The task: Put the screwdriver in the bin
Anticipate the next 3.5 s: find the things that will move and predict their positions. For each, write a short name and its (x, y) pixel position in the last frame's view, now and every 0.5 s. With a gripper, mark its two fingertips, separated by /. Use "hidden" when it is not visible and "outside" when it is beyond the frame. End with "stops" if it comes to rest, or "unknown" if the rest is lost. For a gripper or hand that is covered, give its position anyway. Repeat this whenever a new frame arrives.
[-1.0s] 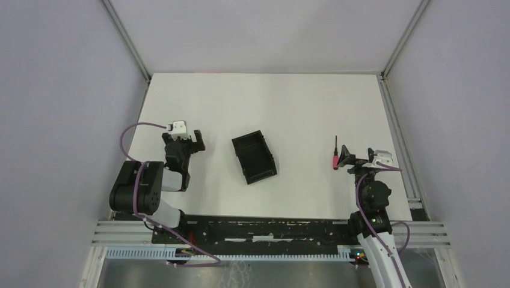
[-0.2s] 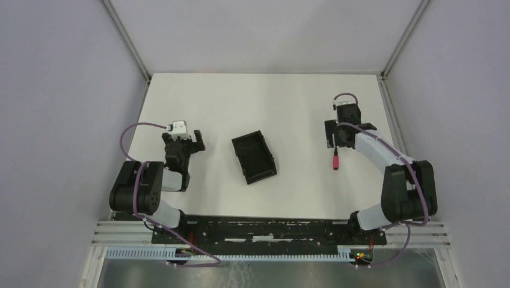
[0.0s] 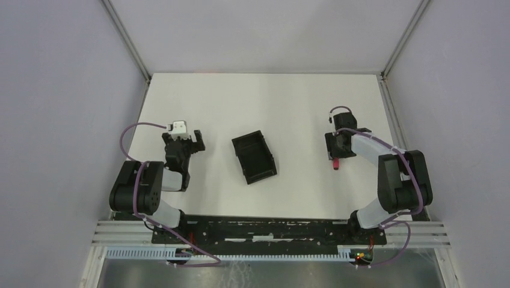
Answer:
red-handled screwdriver: (335, 153) (331, 142) (311, 125) (254, 148) (255, 157) stops
robot's right gripper: (333, 157)/(345, 156) (337, 134)/(337, 134) (311, 129)/(311, 129) (256, 151)/(257, 151) (253, 162)/(263, 153) (247, 149)/(262, 134) (294, 140)/(316, 129) (325, 148)/(350, 146)

